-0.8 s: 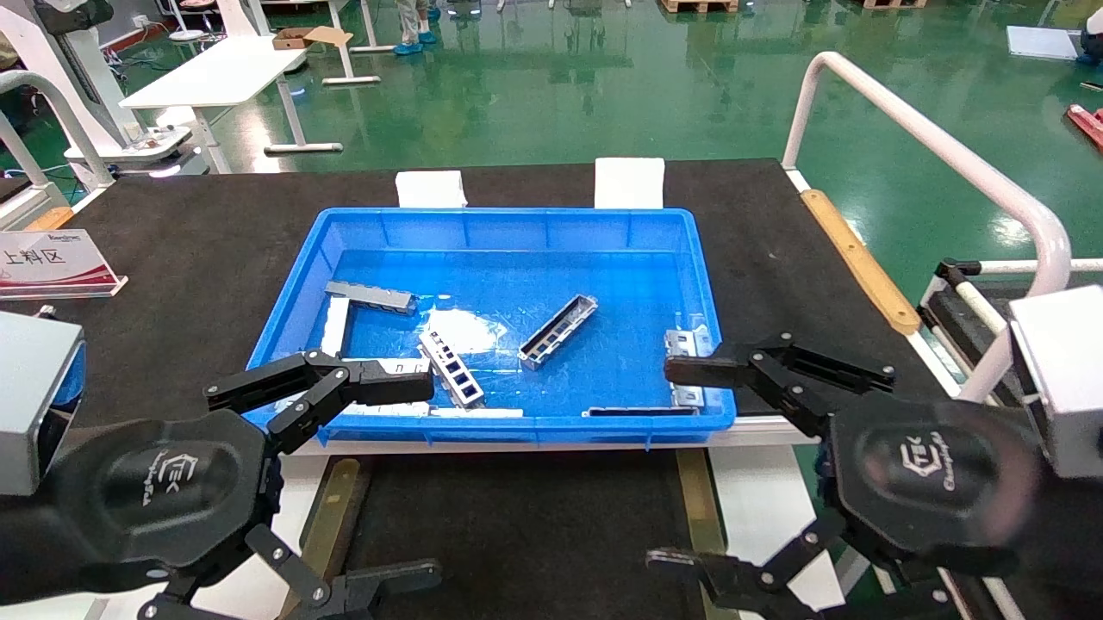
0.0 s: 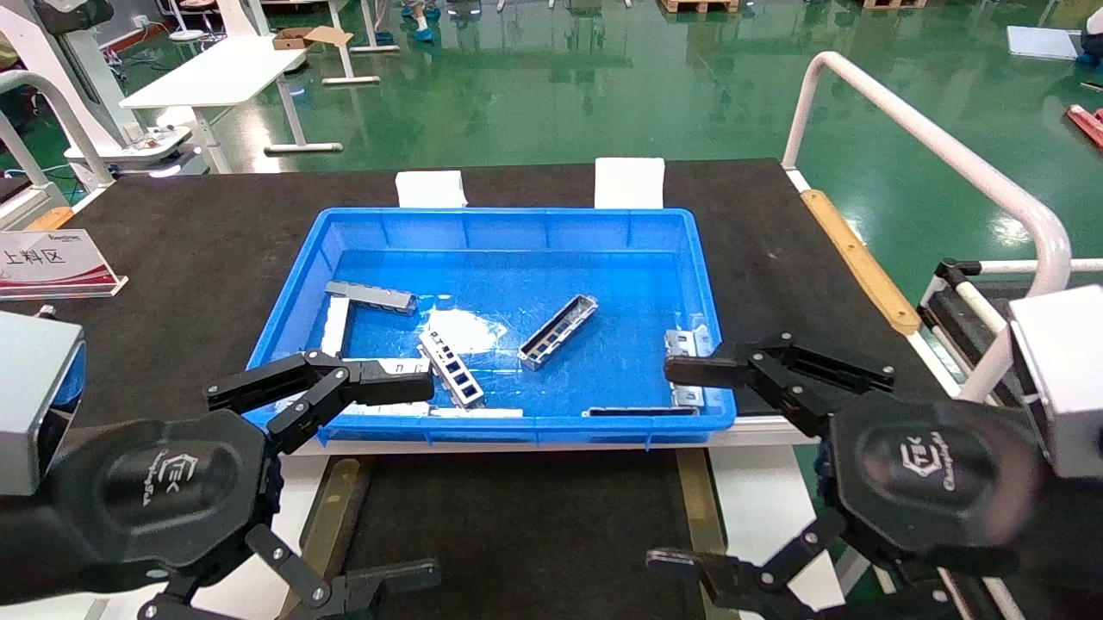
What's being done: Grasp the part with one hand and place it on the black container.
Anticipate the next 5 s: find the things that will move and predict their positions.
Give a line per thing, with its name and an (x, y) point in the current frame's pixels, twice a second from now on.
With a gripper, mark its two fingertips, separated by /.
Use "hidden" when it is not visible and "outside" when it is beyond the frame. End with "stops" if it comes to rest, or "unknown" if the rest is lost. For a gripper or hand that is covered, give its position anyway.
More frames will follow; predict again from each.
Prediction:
perforated metal channel bracket: (558, 331) (558, 331) (558, 331) (558, 331) (558, 331) (558, 331) (573, 312) (591, 289) (610, 266) (600, 327) (562, 481)
robot's left gripper: (410, 562)/(410, 407) (442, 513)/(432, 380) (541, 398)/(511, 318) (581, 329)/(541, 281) (568, 352)/(526, 312) (569, 361)/(529, 324) (568, 360)/(537, 331) (568, 350)/(553, 335) (592, 304)/(582, 291) (581, 339)/(575, 319) (531, 500)/(528, 475)
robot's right gripper: (663, 559)/(664, 365) (664, 559)/(664, 365) (664, 559)/(664, 365) (664, 559)/(664, 365) (664, 559)/(664, 365) (660, 553)/(661, 368) (642, 523)/(645, 387) (628, 476)/(630, 422) (626, 455)/(626, 442) stops

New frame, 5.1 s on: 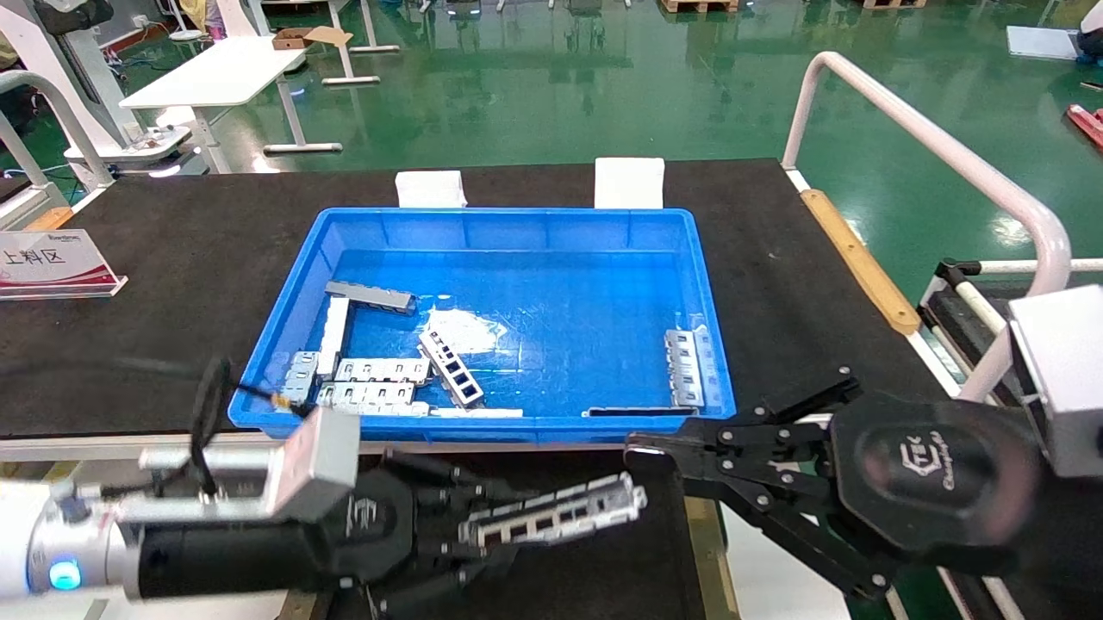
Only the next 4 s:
perforated metal channel bracket: (553, 515) (551, 586) (544, 570) (535, 539) (528, 537) stops
robot's left gripper: (526, 534)/(523, 508) outside (534, 604)/(522, 593) (535, 546)/(522, 543) (532, 537)/(518, 538) (525, 548)/(511, 549) (532, 551)/(511, 552) (534, 564)/(496, 555) (508, 611)/(466, 570)
robot's right gripper: (626, 453)/(626, 443) (626, 453)/(626, 443) (626, 453)/(626, 443) (626, 453)/(626, 443) (626, 453)/(626, 443) (626, 453)/(626, 443) (626, 464)/(628, 433) (634, 502)/(637, 402) (654, 544)/(656, 374)

